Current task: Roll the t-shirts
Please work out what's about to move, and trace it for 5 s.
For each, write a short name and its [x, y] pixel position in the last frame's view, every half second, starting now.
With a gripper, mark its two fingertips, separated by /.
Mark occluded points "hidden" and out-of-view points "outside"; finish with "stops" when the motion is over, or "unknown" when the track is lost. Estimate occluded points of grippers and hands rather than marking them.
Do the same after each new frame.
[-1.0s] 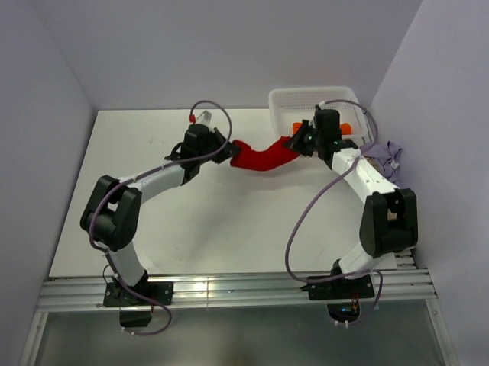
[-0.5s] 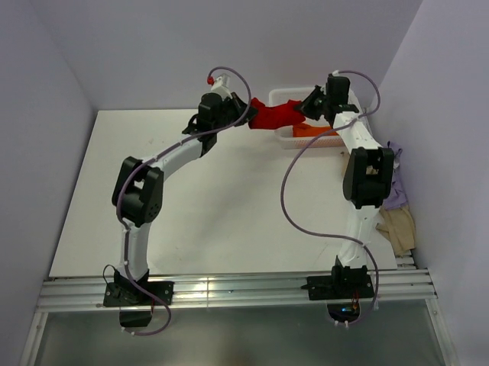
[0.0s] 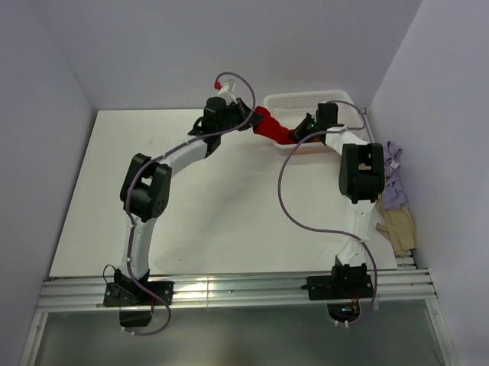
red rolled t-shirt: [277, 130] [243, 137] [244, 135] [259, 142] [265, 148] [266, 154] [267, 159] stops
white plastic basket: [313, 121] [277, 138] [263, 145] [264, 144] [264, 146] [266, 151] [267, 156] stops
orange rolled t-shirt: [317, 136] [280, 154] [268, 159] [269, 159] [269, 163] [270, 168] [272, 174] stops
robot's left gripper: [262, 117]/[262, 117] [218, 112]/[218, 112] [219, 124]/[219, 124] [242, 137]/[242, 137] [239, 144]/[239, 144] [239, 153]/[239, 153] [237, 158]/[239, 157] [236, 142]/[244, 139] [246, 148]/[252, 147] [249, 158]/[254, 158] [237, 143]/[250, 140]
robot's right gripper: [287, 137]/[287, 137] [243, 155]/[243, 155] [266, 133]/[266, 133] [281, 131]/[281, 131] [285, 142]/[285, 142] [290, 149]/[290, 149] [291, 153]/[296, 154] [295, 145]/[303, 147] [296, 149]/[296, 149] [297, 157]/[297, 157] [288, 143]/[293, 145]

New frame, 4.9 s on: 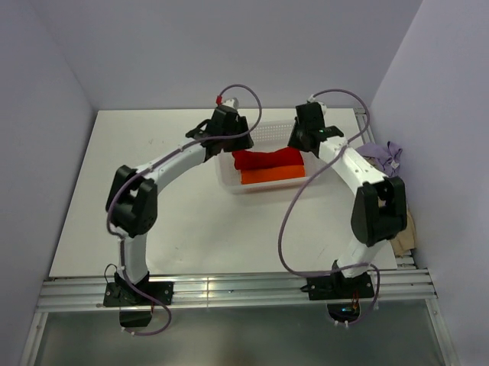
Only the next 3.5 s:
red rolled t-shirt: [268, 159] [268, 158] [269, 157] [283, 142] [295, 128] [299, 120] stops
white plastic basket: [268, 156] [268, 155] [269, 153] [278, 137] [292, 122] [299, 117] stops
orange rolled t-shirt: [273, 174] [273, 173] [273, 171] [279, 154] [291, 139] [301, 132] stops
robot's left gripper: [240, 146]/[253, 144] [187, 157]/[207, 150] [161, 170]/[183, 158] [165, 175]/[187, 164] [171, 175]/[192, 165] [172, 175]/[194, 166] [170, 176]/[192, 167] [159, 193]/[179, 186]
robot's right gripper: [291, 144]/[296, 145] [237, 178]/[250, 177] [206, 207]/[221, 203] [245, 182]/[260, 183] [286, 168]/[299, 172] [301, 147]/[315, 152] [300, 152]/[321, 162] [309, 175]/[330, 182]

